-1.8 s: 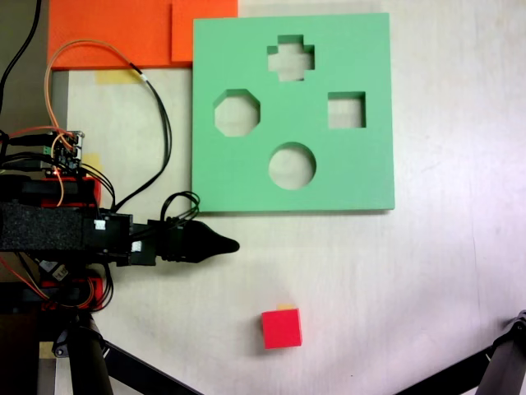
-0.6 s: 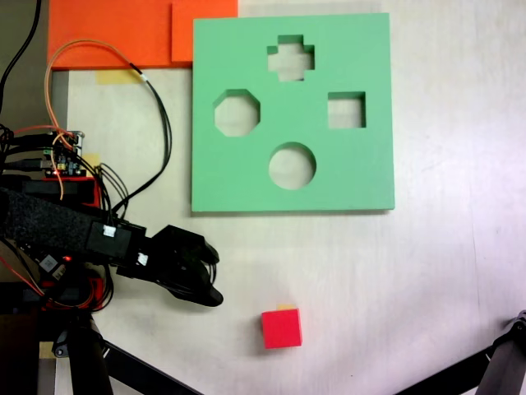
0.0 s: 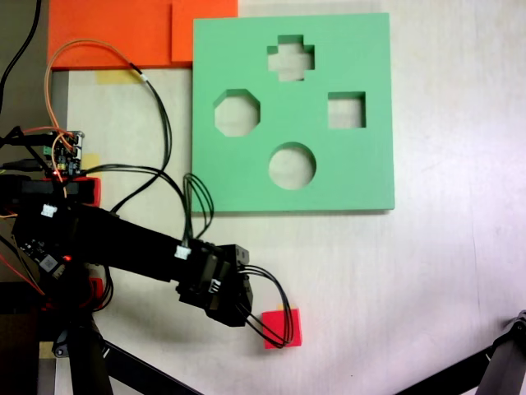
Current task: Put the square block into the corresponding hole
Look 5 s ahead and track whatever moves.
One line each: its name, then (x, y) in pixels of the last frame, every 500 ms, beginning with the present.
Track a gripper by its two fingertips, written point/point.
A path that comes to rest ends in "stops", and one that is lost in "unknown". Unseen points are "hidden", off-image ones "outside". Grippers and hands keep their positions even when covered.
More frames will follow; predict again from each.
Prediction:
red square block: (282, 328) (282, 328) hidden hidden (278, 318) (276, 315) (281, 276) (316, 194) (329, 139) (334, 119) (346, 105)
gripper: (252, 322)/(241, 278) (292, 378)/(273, 305) (299, 370)/(278, 303) (290, 343)/(278, 305) (283, 341)/(275, 306) (281, 340)/(273, 305) (284, 306)/(279, 269) (341, 205)/(331, 170) (342, 165)/(329, 132) (350, 146)/(337, 114) (360, 131)/(346, 99)

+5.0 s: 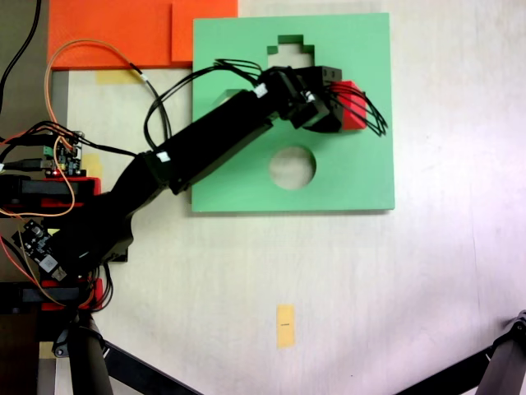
gripper: (360, 131)/(346, 99) (359, 132)/(345, 101) (369, 152)/(350, 108) (373, 153)/(346, 91) (296, 163)/(271, 123) (241, 245)/(218, 214) (277, 234)/(267, 234) (248, 237)/(228, 240) (248, 236)/(228, 240) (236, 240)/(230, 240) (234, 241)/(229, 241)

